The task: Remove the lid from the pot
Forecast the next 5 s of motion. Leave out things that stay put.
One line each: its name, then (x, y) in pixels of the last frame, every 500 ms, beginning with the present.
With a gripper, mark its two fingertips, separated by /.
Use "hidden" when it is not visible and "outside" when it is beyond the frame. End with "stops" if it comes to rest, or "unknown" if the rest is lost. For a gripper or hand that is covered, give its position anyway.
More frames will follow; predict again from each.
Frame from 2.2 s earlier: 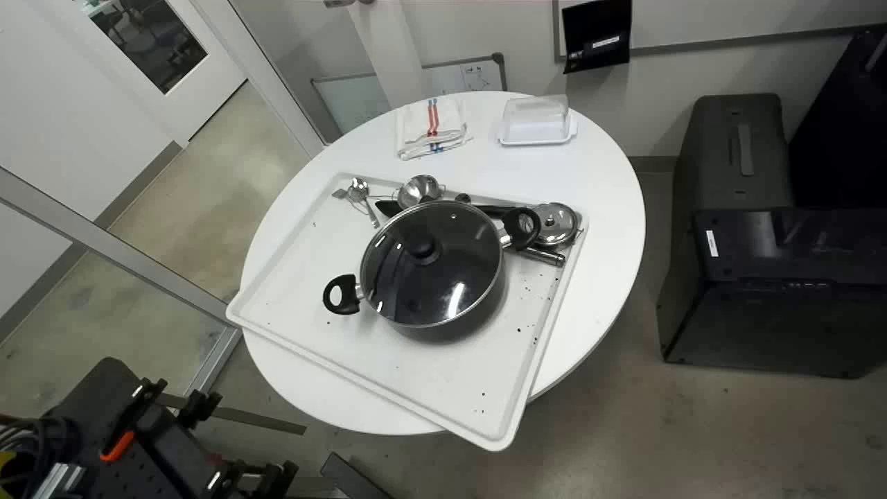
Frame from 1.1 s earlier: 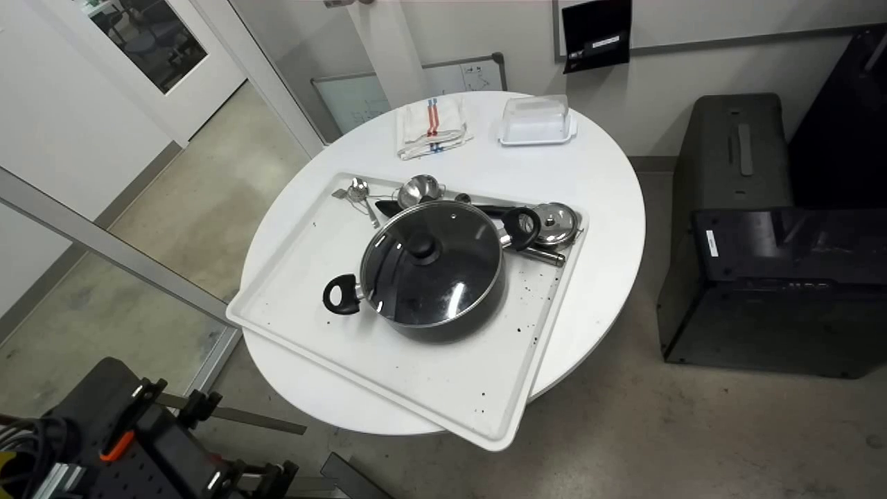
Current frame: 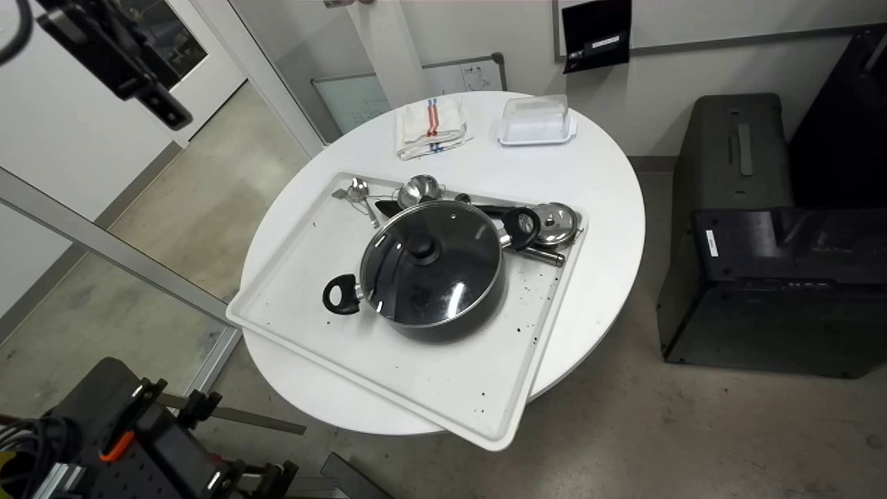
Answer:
glass pot lid with black knob: (431, 262) (431, 262) (431, 262) (431, 262) (431, 262) (431, 262) (431, 262) (430, 262) (426, 260) (415, 249) (383, 235)
gripper: (183, 121)/(173, 85) (295, 169)/(285, 126) (360, 207)/(350, 163) (403, 230)/(392, 189) (416, 249)/(405, 211) (428, 261)/(418, 226) (434, 267)/(423, 233) (431, 258)/(426, 240) (430, 258)/(425, 240) (417, 243)/(412, 224) (389, 224)/(383, 206)

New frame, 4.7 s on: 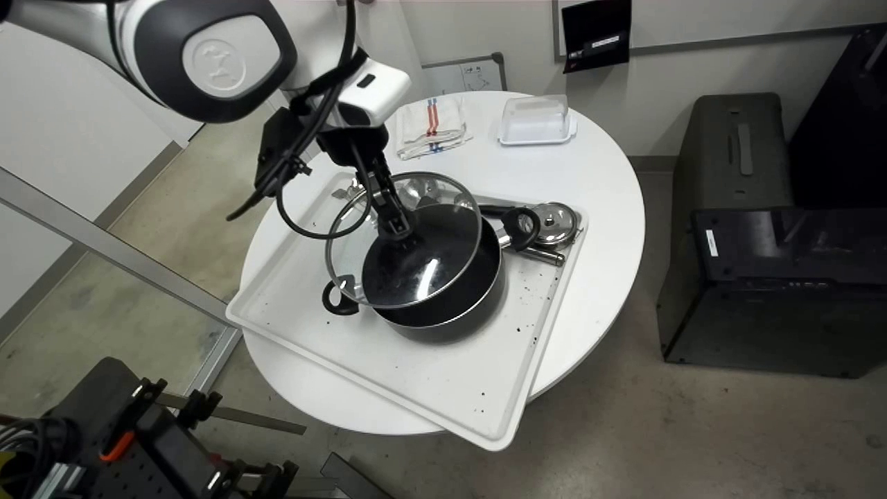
glass pot lid with black knob: (403, 240) (366, 232) (327, 236) (298, 236) (284, 238) (292, 254) (301, 271) (312, 290) (317, 296) (320, 292) (324, 286)
gripper: (406, 232)/(400, 213) (370, 221)/(363, 205) (328, 224)/(319, 213) (295, 224)/(286, 216) (282, 226)/(272, 218) (288, 240)/(278, 233) (301, 258)/(290, 251) (316, 279)/(303, 273) (324, 285)/(310, 280) (325, 277)/(311, 272) (329, 271)/(311, 266)

